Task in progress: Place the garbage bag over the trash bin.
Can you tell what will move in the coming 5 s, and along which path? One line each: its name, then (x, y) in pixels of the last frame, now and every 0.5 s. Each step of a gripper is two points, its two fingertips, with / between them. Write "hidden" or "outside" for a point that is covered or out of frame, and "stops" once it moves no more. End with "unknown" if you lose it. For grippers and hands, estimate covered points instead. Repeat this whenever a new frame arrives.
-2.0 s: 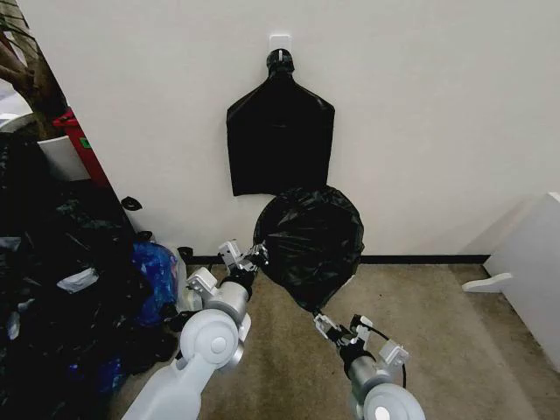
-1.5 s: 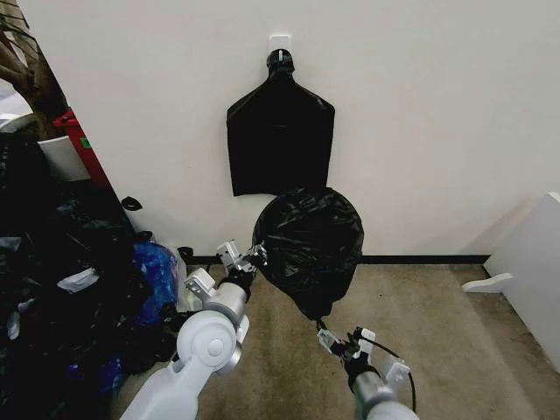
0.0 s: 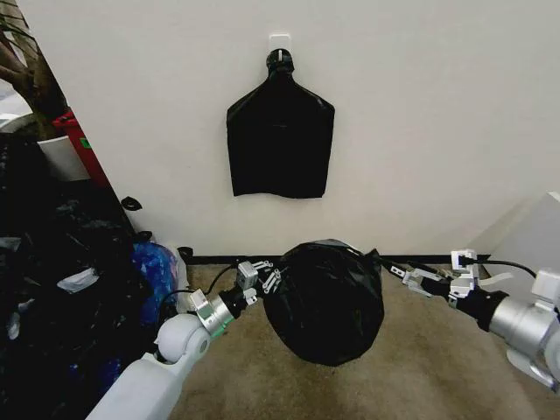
black garbage bag: (325, 302) (331, 311) (335, 320) (335, 324) (337, 324) (344, 332) (342, 332) (332, 315) (322, 293) (315, 276) (324, 281)
white trash bin: (324, 297) (332, 303) (335, 311) (334, 317) (337, 321) (344, 329) (342, 329) (332, 314) (321, 294) (315, 279) (324, 283)
robot's left gripper: (293, 257)/(294, 258) (299, 259)/(300, 261) (309, 273)/(310, 275) (298, 264)/(299, 266) (300, 264)/(301, 265) (310, 279)/(311, 280) (308, 276)/(309, 277) (288, 268)/(289, 269) (272, 257)/(273, 257) (274, 246)/(275, 246) (281, 249)/(282, 250)
robot's right gripper: (404, 261)/(382, 261) (398, 266)/(375, 266) (394, 255)/(371, 254) (395, 248)/(374, 246) (381, 260)/(359, 261) (385, 249)/(364, 249) (390, 257)/(368, 257) (388, 248)/(367, 245) (345, 248)/(317, 255) (323, 268)/(312, 268) (327, 266)/(327, 266)

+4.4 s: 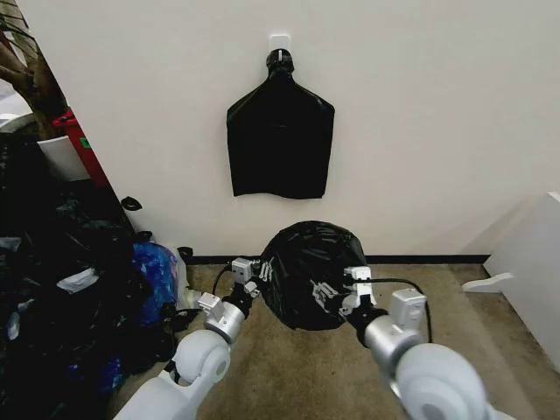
black garbage bag: (313, 276) (321, 279) (333, 284) (338, 283) (338, 283) (335, 284) (335, 285) (331, 281) (333, 281) (335, 287) (329, 276)
white trash bin: (313, 278) (321, 282) (331, 288) (336, 290) (336, 290) (333, 289) (334, 289) (330, 285) (332, 285) (334, 289) (328, 280)
robot's left gripper: (273, 247)/(274, 247) (278, 248)/(279, 248) (289, 253)/(291, 254) (292, 256)/(293, 257) (289, 254)/(290, 255) (289, 259)/(291, 259) (293, 260)/(295, 261) (284, 252)/(286, 252) (285, 252)/(286, 252) (291, 259)/(293, 260) (282, 248)/(283, 249)
robot's right gripper: (325, 270)/(311, 271) (327, 266)/(327, 266) (328, 267)/(327, 267) (329, 268)/(329, 268) (326, 270)/(325, 270) (321, 266)/(321, 266) (329, 267)/(329, 267) (317, 276)/(316, 276) (313, 269)/(313, 269) (313, 260)/(313, 260) (307, 266)/(304, 266)

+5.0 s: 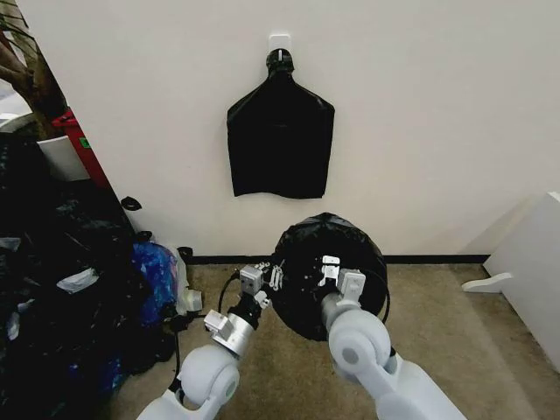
black garbage bag: (329, 276) (311, 266) (319, 286) (327, 306) (331, 313) (335, 316) (329, 306) (321, 293) (295, 268) (294, 259) (297, 255)
white trash bin: (328, 280) (311, 270) (319, 286) (327, 302) (332, 307) (335, 310) (329, 303) (321, 293) (298, 270) (300, 262) (305, 258)
robot's left gripper: (282, 248)/(283, 249) (271, 241)/(273, 241) (290, 264)/(291, 265) (294, 265)/(295, 266) (294, 263)/(295, 264) (299, 266)/(300, 268) (299, 266)/(301, 267) (278, 255)/(279, 256) (251, 252)/(252, 252) (253, 256)/(254, 255) (257, 256)/(257, 255)
robot's right gripper: (307, 266)/(304, 266) (319, 255)/(295, 255) (374, 208)/(350, 203) (381, 238)/(364, 232) (375, 246)/(356, 245) (378, 244)/(359, 241) (377, 243)/(358, 241) (381, 231)/(361, 227) (394, 247)/(377, 235) (367, 296)/(348, 283) (350, 311)/(331, 297)

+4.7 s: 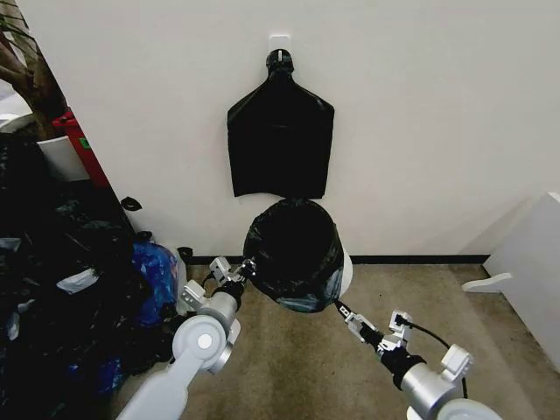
black garbage bag: (294, 255) (299, 255) (302, 249) (307, 255) (296, 256) (300, 260) (312, 296) (307, 313) (301, 314) (307, 310) (309, 307)
white trash bin: (301, 259) (308, 258) (312, 252) (314, 256) (297, 258) (300, 262) (311, 297) (306, 314) (301, 315) (305, 314) (307, 313)
robot's left gripper: (255, 255)/(255, 254) (259, 255)/(260, 255) (266, 260)/(266, 259) (267, 262)/(267, 261) (254, 251)/(255, 251) (255, 246)/(256, 245) (271, 282)/(272, 281) (266, 298)/(267, 297) (263, 306)/(264, 306) (262, 299)/(276, 295) (251, 294)/(278, 285)
robot's right gripper: (356, 313)/(337, 300) (350, 311)/(332, 297) (354, 305)/(336, 293) (357, 312)/(336, 306) (368, 291)/(337, 290) (349, 266)/(315, 266) (370, 273)/(336, 268) (381, 265)/(348, 258) (382, 263)/(348, 256) (375, 264)/(341, 258) (374, 263)/(340, 258)

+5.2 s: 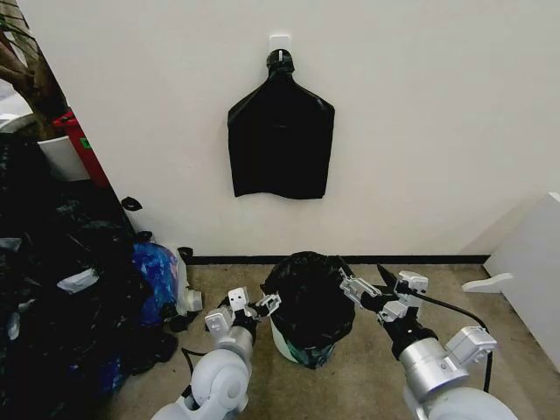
robot's left gripper: (247, 298)/(275, 288) (249, 302)/(273, 291) (250, 305)/(274, 294) (253, 307)/(276, 295) (254, 307)/(277, 295) (257, 304)/(280, 291) (264, 297)/(287, 283) (265, 292)/(287, 275) (257, 289)/(280, 273) (238, 283)/(262, 273) (234, 292)/(255, 282)
robot's right gripper: (373, 263)/(339, 258) (367, 266)/(333, 263) (305, 303)/(275, 326) (291, 309)/(264, 334) (287, 315)/(260, 339) (290, 316)/(264, 341) (295, 320)/(270, 344) (300, 327)/(276, 352) (295, 310)/(267, 335) (311, 285)/(278, 308) (325, 276)/(290, 293)

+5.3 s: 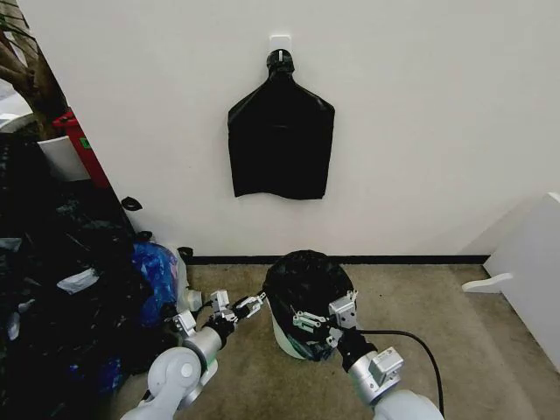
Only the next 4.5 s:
robot's left gripper: (247, 298)/(267, 289) (235, 305)/(254, 294) (242, 297)/(261, 286) (240, 310)/(255, 298) (249, 297)/(263, 284) (250, 310)/(265, 298) (246, 290)/(258, 277) (252, 297)/(267, 285) (248, 295)/(262, 284) (256, 295)/(271, 286)
robot's right gripper: (326, 275)/(290, 291) (324, 278)/(289, 294) (323, 281)/(289, 296) (321, 284)/(286, 299) (318, 287)/(284, 301) stops

